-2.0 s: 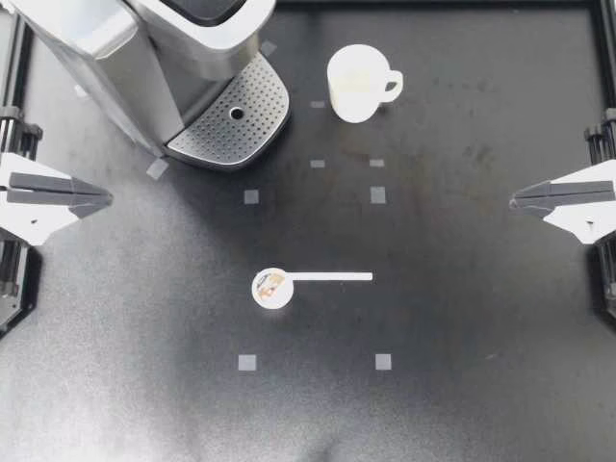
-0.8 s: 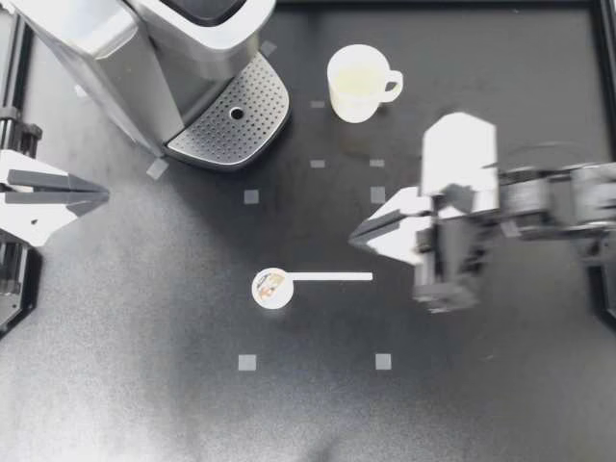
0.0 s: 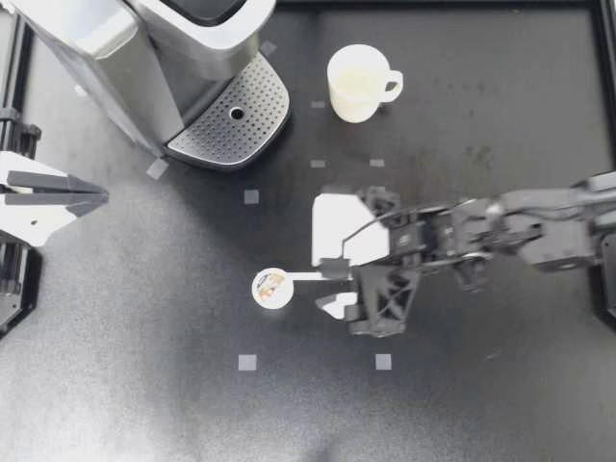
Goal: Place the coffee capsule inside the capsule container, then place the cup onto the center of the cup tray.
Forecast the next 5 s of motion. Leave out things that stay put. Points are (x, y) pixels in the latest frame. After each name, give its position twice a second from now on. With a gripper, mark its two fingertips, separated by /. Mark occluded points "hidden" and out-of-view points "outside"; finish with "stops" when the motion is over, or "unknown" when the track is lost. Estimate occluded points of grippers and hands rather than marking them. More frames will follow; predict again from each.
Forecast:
white coffee capsule: (272, 289) (272, 289) (272, 289) (272, 289) (272, 289) (274, 286) (288, 270) (330, 255) (357, 237) (367, 235) (368, 235)
robot's left gripper: (106, 197)/(105, 206) (105, 197)/(105, 206) (103, 196)/(102, 205) (103, 196)/(102, 205) (101, 196)/(101, 205) (106, 197)/(105, 206) (192, 168)/(192, 176) (208, 114)/(209, 123) (234, 77)/(236, 85) (250, 76)/(251, 81) (247, 75)/(247, 80)
robot's right gripper: (321, 311)/(323, 240) (300, 318)/(302, 248) (288, 325)/(289, 257) (274, 325)/(276, 257) (269, 321)/(270, 260) (267, 312)/(268, 266) (290, 291)/(291, 239) (339, 281)/(339, 227) (369, 260)/(370, 208) (377, 257)/(378, 205) (378, 258)/(380, 206)

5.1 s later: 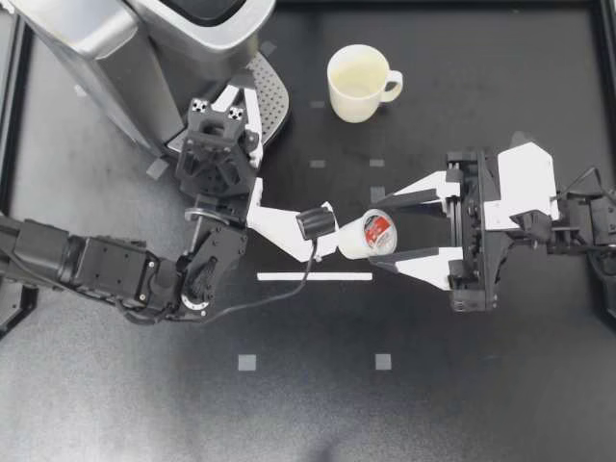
white coffee capsule: (368, 235) (368, 235) (368, 235) (368, 235) (368, 233) (362, 198) (361, 131) (360, 76) (321, 24) (278, 11) (264, 14)
silver coffee machine lid: (203, 17) (203, 17) (200, 15) (192, 8) (188, 6) (181, 5) (172, 4) stops
robot's left gripper: (249, 75)/(249, 79) (243, 55)/(243, 59) (229, 32)/(230, 36) outside outside outside outside outside outside outside outside
robot's right gripper: (378, 258)/(380, 205) (378, 258)/(380, 205) (378, 258)/(380, 205) (378, 257)/(380, 205) (379, 255)/(381, 203) (371, 248)/(373, 193) (382, 144)/(394, 86) (383, 93)/(400, 33) (325, 45)/outside (268, 29)/outside (255, 30)/outside

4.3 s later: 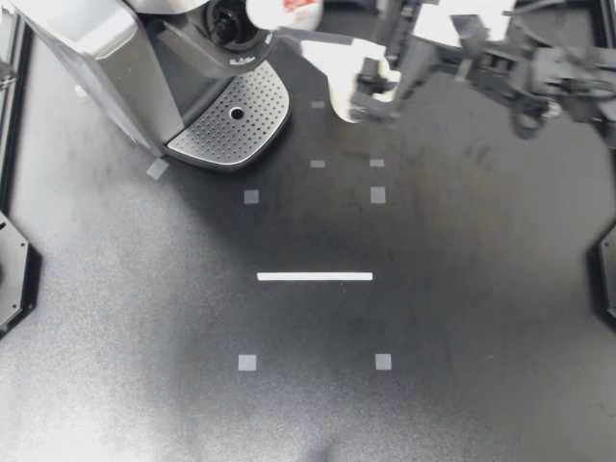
white coffee capsule: (284, 11) (269, 13) (255, 15) (244, 16) (243, 17) (240, 20) (237, 22) (237, 22) (237, 22) hidden hidden
silver coffee machine lid: (170, 4) (170, 4) (170, 4) (170, 4) (170, 4) (170, 4) (170, 4) (170, 4) (170, 4) (179, 5) (188, 7)
robot's right gripper: (288, 28)/outside (257, 29)/outside (253, 34)/outside (240, 31)/outside (231, 40)/outside (227, 47)/outside (258, 55)/outside (336, 77)/outside (357, 75)/outside (369, 75)/outside (382, 78)/outside

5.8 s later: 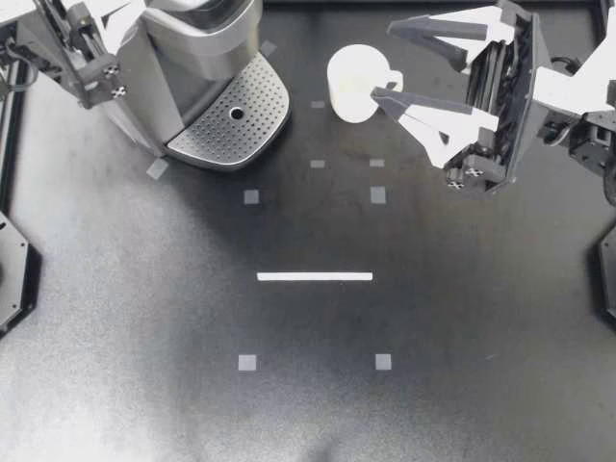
cream mug: (360, 83) (360, 83) (360, 83) (360, 83) (360, 83) (360, 83) (360, 83) (360, 83) (360, 83) (354, 77) (319, 85)
robot's left gripper: outside (207, 4)/(212, 11) outside outside outside outside outside outside stops
robot's right gripper: (382, 96)/(405, 15) (383, 98)/(405, 17) (383, 93)/(406, 23) (409, 88)/(421, 25) (410, 72)/(411, 20) (404, 88)/(406, 40) (400, 99)/(403, 53) (395, 103)/(397, 64) (395, 91)/(396, 78) (390, 82)/(391, 76) (350, 93)/(351, 86)

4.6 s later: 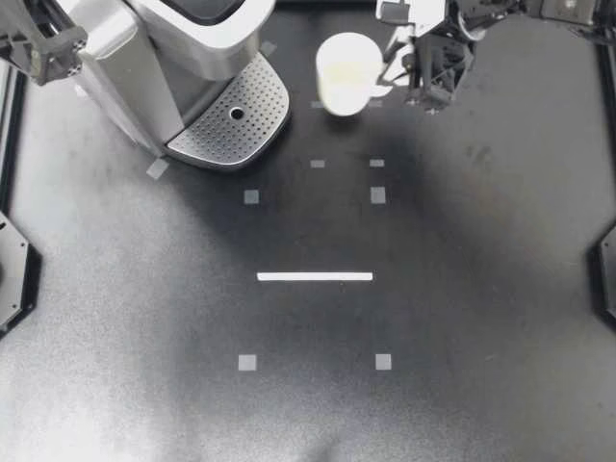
cream mug: (350, 73) (311, 88) (279, 90) (258, 92) (251, 92) (245, 93) stops
robot's right gripper: (386, 78)/(387, 72) (343, 91)/(344, 84) (305, 94)/(306, 87) (292, 93)/(293, 87) (281, 90)/(281, 83) (279, 97)/(280, 84) (280, 111)/(280, 71) (305, 110)/(307, 69) (346, 107)/(353, 66) (374, 103)/(384, 71) (373, 103)/(383, 71)

